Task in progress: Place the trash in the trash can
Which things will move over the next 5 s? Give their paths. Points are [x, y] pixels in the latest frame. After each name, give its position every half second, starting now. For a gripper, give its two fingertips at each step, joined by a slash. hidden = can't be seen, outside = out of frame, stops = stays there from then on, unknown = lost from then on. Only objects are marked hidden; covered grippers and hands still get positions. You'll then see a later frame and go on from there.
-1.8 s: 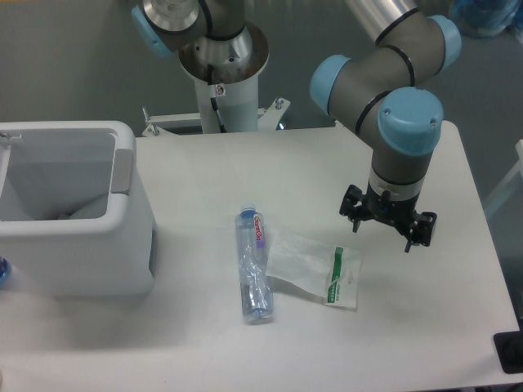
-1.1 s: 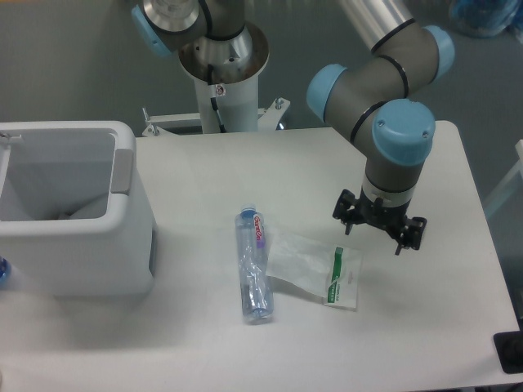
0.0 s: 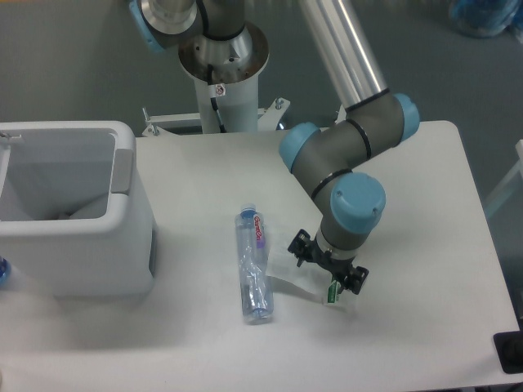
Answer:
white plastic bag with green stripe: [314, 269] [311, 269] [308, 269] [303, 267] [300, 263] [320, 266] [319, 253] [298, 241] [246, 212] [177, 187] [107, 163]
gripper: [340, 288]/[302, 264] [339, 294]/[303, 268] [329, 289]/[301, 268] [313, 276]/[313, 276] [317, 274]/[317, 274] [337, 263]/[337, 263] [336, 246]/[336, 246] [305, 225]/[305, 225] [254, 194]/[254, 194] [169, 150]/[169, 150] [107, 122]/[107, 122]

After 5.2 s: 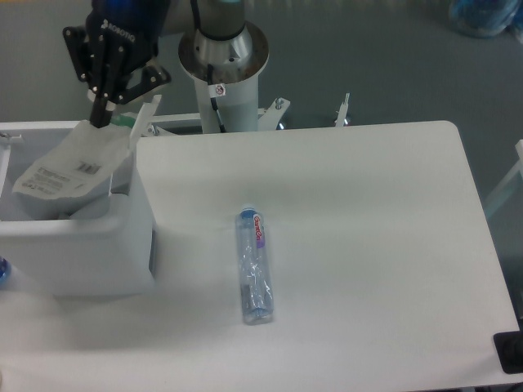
white plastic bag with green stripe: [84, 155] [72, 164] [63, 176] hidden hidden hidden hidden hidden hidden hidden hidden
gripper: [99, 125]/[99, 125] [83, 136]/[83, 136] [78, 145]/[74, 142] [96, 153]/[58, 126] [151, 157]/[95, 126] [251, 178]/[190, 155] [316, 245]/[264, 231] [326, 265]/[278, 255] [312, 273]/[266, 265] [297, 276]/[252, 269] [294, 286]/[249, 280]

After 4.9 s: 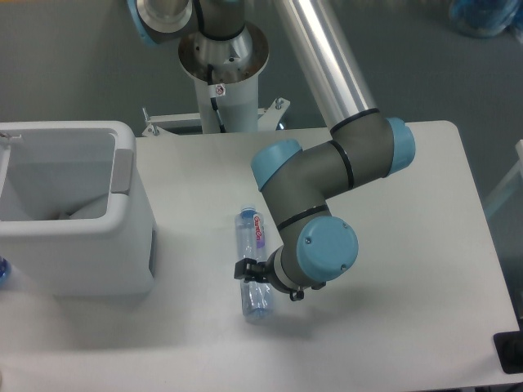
clear plastic water bottle: [254, 265] [254, 265] [254, 265] [255, 265] [257, 265] [253, 264] [236, 258] [210, 242] [170, 214] [112, 187] [67, 169]
gripper: [293, 282]/[247, 276] [298, 292]/[254, 287] [287, 302]/[244, 296] [278, 306]/[237, 299] [266, 306]/[244, 302] [265, 302]/[240, 297] [239, 297]/[209, 289] [219, 286]/[183, 275] [171, 256]/[132, 240] [128, 228]/[88, 207] [25, 192]/outside

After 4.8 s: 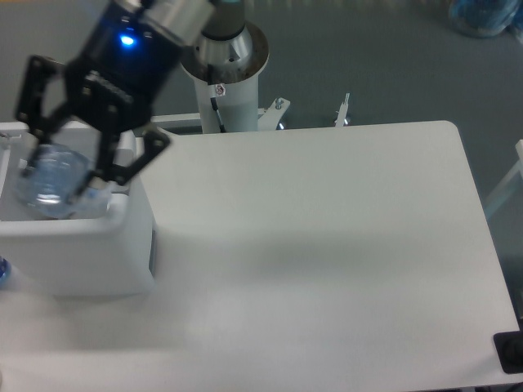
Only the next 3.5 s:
clear plastic water bottle: [76, 171] [55, 167] [35, 162] [32, 173] [39, 192] stops
gripper: [67, 198]/[26, 173] [13, 192]/outside [23, 183]/outside [31, 190]/outside [53, 197]/outside [218, 242]/[152, 206] [336, 276]/[275, 255] [366, 270]/[309, 258]

